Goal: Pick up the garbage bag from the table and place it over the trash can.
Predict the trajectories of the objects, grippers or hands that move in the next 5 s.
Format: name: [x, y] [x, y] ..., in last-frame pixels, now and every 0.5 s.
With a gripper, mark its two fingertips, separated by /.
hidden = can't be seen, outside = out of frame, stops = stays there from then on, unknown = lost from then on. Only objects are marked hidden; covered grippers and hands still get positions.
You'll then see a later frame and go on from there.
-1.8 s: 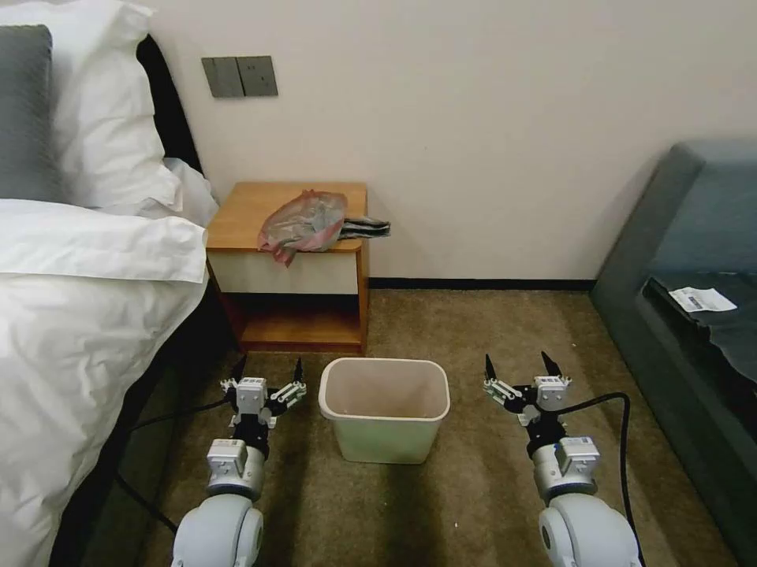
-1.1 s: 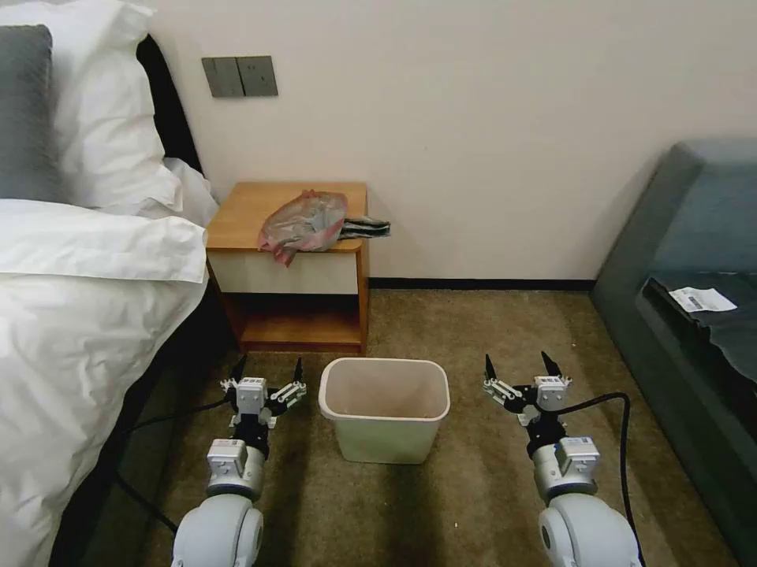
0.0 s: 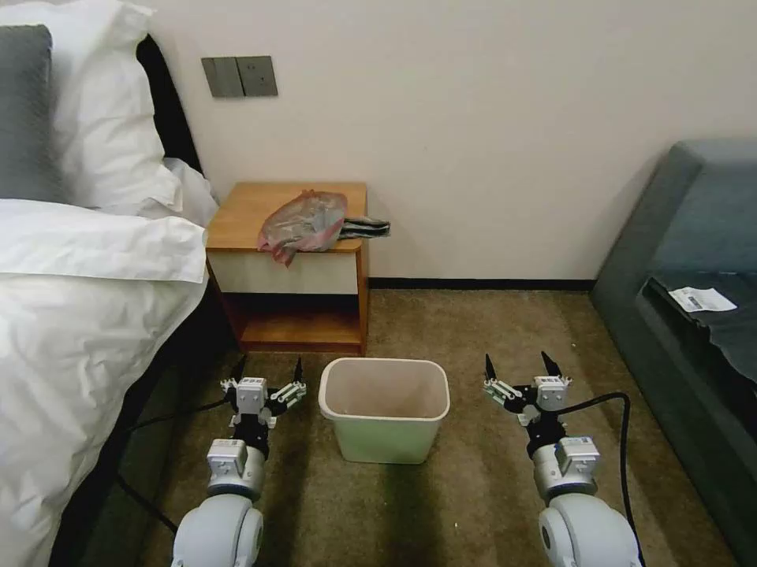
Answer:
gray garbage bag with red drawstring: [315, 224] [315, 224] [315, 224] [315, 224] [315, 224] [315, 224] [315, 224] [315, 224] [315, 224] [317, 224] [314, 261]
robot's left gripper: [246, 357]/[299, 358] [246, 357]/[299, 358] [180, 363]/[239, 359] [148, 359]/[210, 353] [218, 336]/[274, 341] [211, 348]/[266, 346] [213, 354]/[264, 348] [218, 357]/[269, 351] [214, 358]/[264, 349] [214, 360]/[264, 350] [203, 358]/[254, 347]
robot's right gripper: [544, 355]/[489, 357] [544, 355]/[489, 357] [530, 365]/[474, 368] [553, 317]/[483, 322] [521, 280]/[458, 294] [454, 255]/[411, 284] [398, 207]/[379, 244] [382, 200]/[369, 238] [373, 212]/[366, 233] [369, 226]/[369, 228] [371, 226]/[370, 226]

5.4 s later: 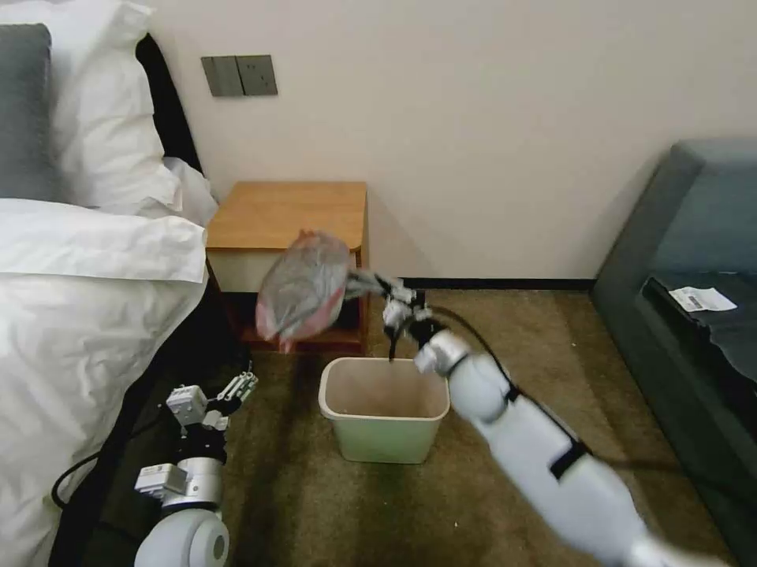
gray garbage bag with red drawstring: [312, 289] [316, 358] [322, 392] [323, 398] [324, 394] [330, 389] [334, 386] [335, 384] [337, 382] [347, 381] [352, 379]
robot's left gripper: [196, 357]/[247, 346] [207, 361]/[257, 350] [226, 363]/[276, 355] [245, 366]/[293, 360] [259, 378]/[304, 374] [273, 381]/[318, 379] [250, 336]/[306, 337] [314, 384]/[356, 388] [307, 385]/[345, 385] [302, 376]/[340, 373] [298, 382]/[336, 378]
robot's right gripper: [377, 280]/[377, 280] [380, 342]/[380, 343] [384, 374]/[384, 374] [393, 367]/[383, 382] [428, 355]/[402, 393] [450, 345]/[420, 388] [453, 328]/[417, 366] [451, 325]/[413, 361] [440, 331]/[402, 368] stops

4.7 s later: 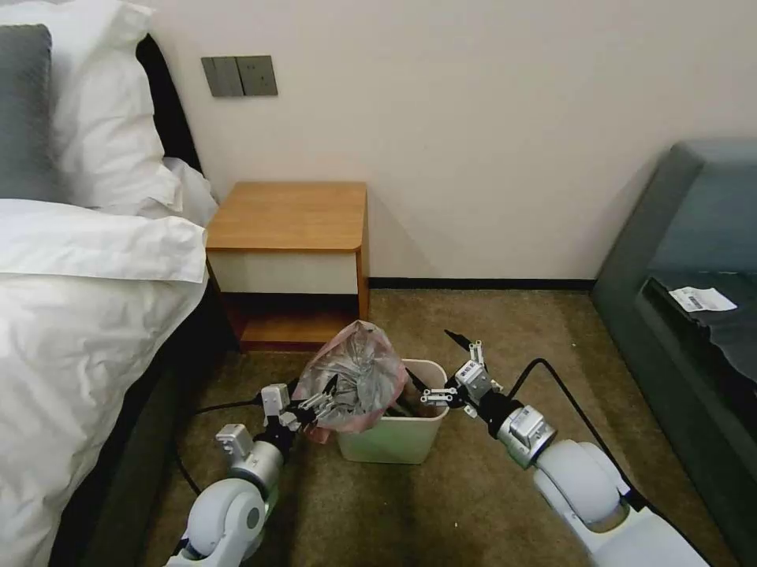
cream plastic trash can: [384, 409] [384, 409] [384, 409] [384, 409] [383, 410] [382, 411] [385, 416] [385, 411] [383, 404] [379, 392] [377, 383]
robot's left gripper: [298, 380]/[336, 375] [294, 382]/[334, 380] [298, 374]/[339, 373] [309, 378]/[345, 374] [310, 381]/[345, 376] [319, 385]/[345, 383] [336, 390]/[341, 390] [329, 389]/[333, 389] [326, 372]/[330, 372] [316, 359]/[321, 359] [311, 351]/[316, 351]
robot's right gripper: [447, 333]/[409, 370] [447, 333]/[409, 370] [440, 336]/[402, 373] [436, 340]/[398, 378] [438, 347]/[400, 385] [437, 346]/[399, 384] [441, 343]/[403, 380] [440, 342]/[401, 379] [434, 333]/[391, 368] [412, 315]/[364, 344] [404, 317]/[361, 345]

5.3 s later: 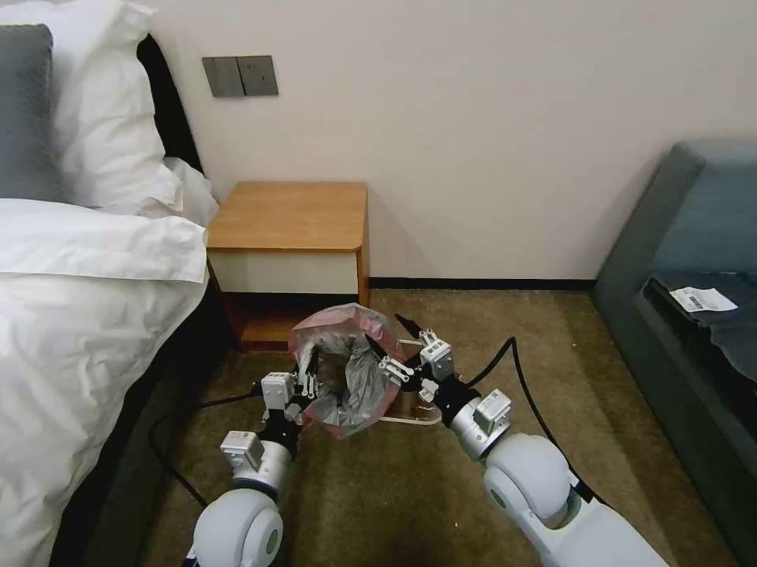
gray garbage bag with red drawstring: [347, 370] [347, 371] [352, 373] [358, 367] [363, 360] [365, 359] [367, 358] [366, 348] [364, 345] stops
cream plastic trash can: [377, 380] [377, 382] [380, 398] [378, 387] [377, 376] [376, 371] [375, 367] [369, 356] [366, 351] stops
robot's left gripper: [311, 351]/[316, 351] [311, 352]/[316, 352] [315, 364]/[320, 364] [318, 358]/[324, 359] [307, 334]/[313, 334] [295, 331]/[301, 331] [303, 339]/[308, 339] [298, 334]/[304, 334] [292, 331]/[297, 330] stops
robot's right gripper: [400, 318]/[369, 338] [385, 327]/[381, 329] [392, 311]/[392, 311] [416, 300]/[416, 300] [438, 320]/[438, 320] [427, 316]/[427, 316] [449, 288]/[449, 289] [469, 309]/[469, 309] [463, 298]/[461, 300] [457, 298]/[430, 305] [464, 303]/[425, 297]

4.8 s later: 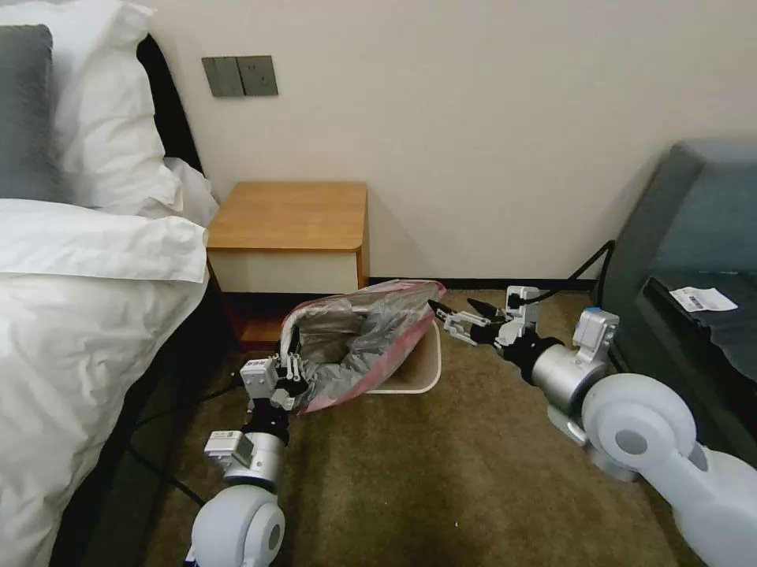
gray garbage bag with red drawstring: [360, 343] [361, 343] [360, 340] [360, 337] [364, 333] [370, 329] [367, 329] [367, 329] [366, 329] [363, 326] [360, 328]
cream plastic trash can: [362, 347] [363, 347] [362, 346] [361, 342] [362, 336] [366, 328] [364, 328] [362, 328] [360, 327] stops
robot's left gripper: [291, 329]/[296, 328] [291, 329]/[296, 328] [289, 327]/[294, 326] [289, 328]/[294, 327] [280, 318]/[285, 316] [287, 320]/[292, 318] [277, 318]/[281, 315] [266, 319]/[269, 316] [272, 313]/[275, 309] [272, 311]/[275, 306] [273, 320]/[276, 315]
robot's right gripper: [471, 302]/[432, 301] [448, 306]/[421, 302] [438, 301]/[431, 301] [436, 297]/[436, 297] [452, 317]/[452, 317] [462, 294]/[462, 294] [451, 314]/[451, 314] [447, 325]/[447, 325] [455, 330]/[455, 330] [454, 327]/[454, 327] [449, 332]/[449, 332]

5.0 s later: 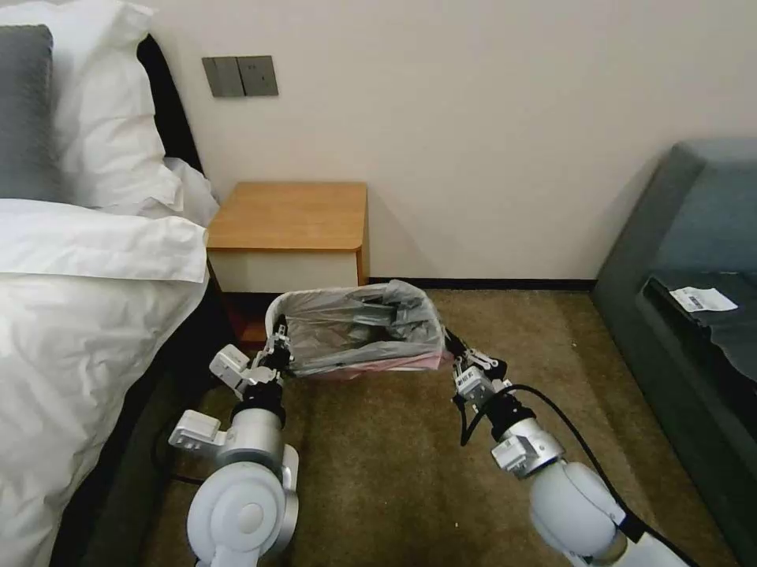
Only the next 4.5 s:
gray garbage bag with red drawstring: [360, 328] [338, 301] [343, 305] [345, 305] [345, 305] [343, 300] [346, 303] [348, 301] [354, 305] [347, 309]
cream plastic trash can: [355, 328] [326, 305] [332, 308] [334, 307] [332, 307] [331, 302] [335, 303] [341, 301] [349, 304] [339, 308]
robot's right gripper: [449, 332]/[449, 332] [473, 320]/[455, 332] [477, 297]/[424, 305] [448, 304]/[419, 281] [428, 295]/[412, 275] [417, 284]/[414, 279] [422, 292]/[422, 292] [430, 306]/[430, 306] [439, 317]/[439, 317] [454, 324]/[439, 322]

